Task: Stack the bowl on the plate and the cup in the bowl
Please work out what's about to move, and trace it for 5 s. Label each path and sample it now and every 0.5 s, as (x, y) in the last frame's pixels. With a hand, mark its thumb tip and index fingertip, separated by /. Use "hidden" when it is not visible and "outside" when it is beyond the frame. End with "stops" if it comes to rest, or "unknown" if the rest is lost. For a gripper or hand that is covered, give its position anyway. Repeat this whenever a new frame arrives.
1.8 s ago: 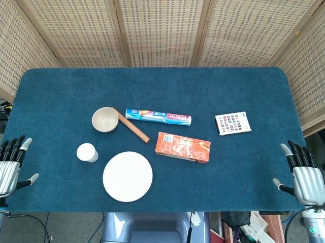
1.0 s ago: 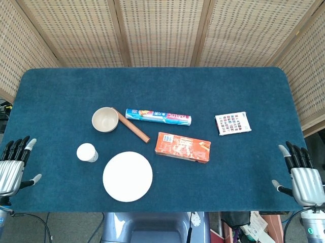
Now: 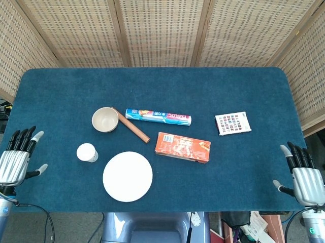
beige bowl: (105, 120) (105, 120) (105, 120) (105, 120) (107, 120) (106, 121) (105, 119) (105, 116) (110, 133) (116, 157) (121, 170)
left robot hand: (47, 165)/(43, 132) (56, 138)/(61, 123) (72, 134)/(77, 120) (86, 131)/(92, 118) (92, 130)/(98, 118) (96, 131)/(101, 121) (98, 129)/(102, 120) (97, 127)/(101, 119) (100, 145)/(104, 137) (105, 167)/(111, 161) (110, 178)/(116, 173)
right robot hand: (274, 181)/(281, 146) (275, 181)/(283, 146) (278, 180)/(288, 145) (282, 179)/(294, 144) (281, 179)/(292, 144) (280, 179)/(293, 144) (280, 179)/(293, 144) (279, 180)/(292, 144) (280, 180)/(293, 145) (282, 180)/(296, 144) (283, 179)/(298, 144)

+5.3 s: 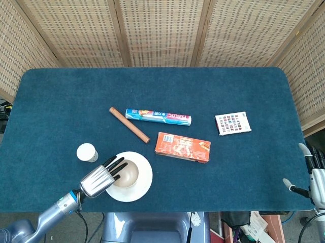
white paper cup: (87, 153) (87, 153) (87, 153) (87, 153) (87, 153) (87, 153) (89, 153) (93, 152) (101, 158) (112, 167) (119, 171)
left robot hand: (113, 182)/(119, 177) (115, 183)/(122, 177) (109, 180)/(118, 171) (89, 170)/(98, 155) (77, 161)/(83, 145) (79, 161)/(84, 148) (82, 160)/(87, 150) (84, 161)/(89, 151) (91, 166)/(98, 156) (102, 175)/(110, 164) (110, 179)/(118, 169)
right robot hand: (283, 179)/(300, 144) (284, 179)/(301, 144) (284, 179)/(301, 144) (282, 179)/(298, 144) (282, 180)/(297, 144) (282, 179)/(298, 144) (282, 179)/(298, 144) (282, 179)/(298, 144) (284, 179)/(301, 144) (286, 179)/(305, 143) (287, 178)/(307, 143)

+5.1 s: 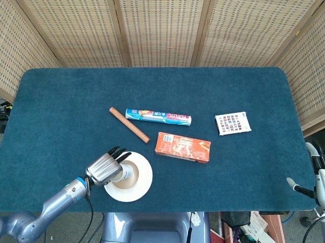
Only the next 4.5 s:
white paper cup: (121, 172) (121, 172) (123, 172) (127, 173) (128, 175) (126, 176) (122, 177) (123, 174) stops
left robot hand: (111, 179)/(120, 170) (112, 179)/(121, 170) (115, 179)/(123, 170) (118, 178)/(128, 168) (120, 179)/(130, 170) (119, 182)/(127, 174) (113, 183)/(121, 175) (110, 180)/(120, 168) (91, 176)/(100, 151) (68, 176)/(73, 143)
right robot hand: (287, 178)/(307, 143) (288, 178)/(308, 143) (288, 178)/(308, 143) (288, 178)/(308, 143) (288, 178)/(308, 143) (289, 178)/(309, 143) (288, 178)/(307, 143) (287, 178)/(306, 143) (285, 179)/(302, 144) (283, 180)/(297, 145)

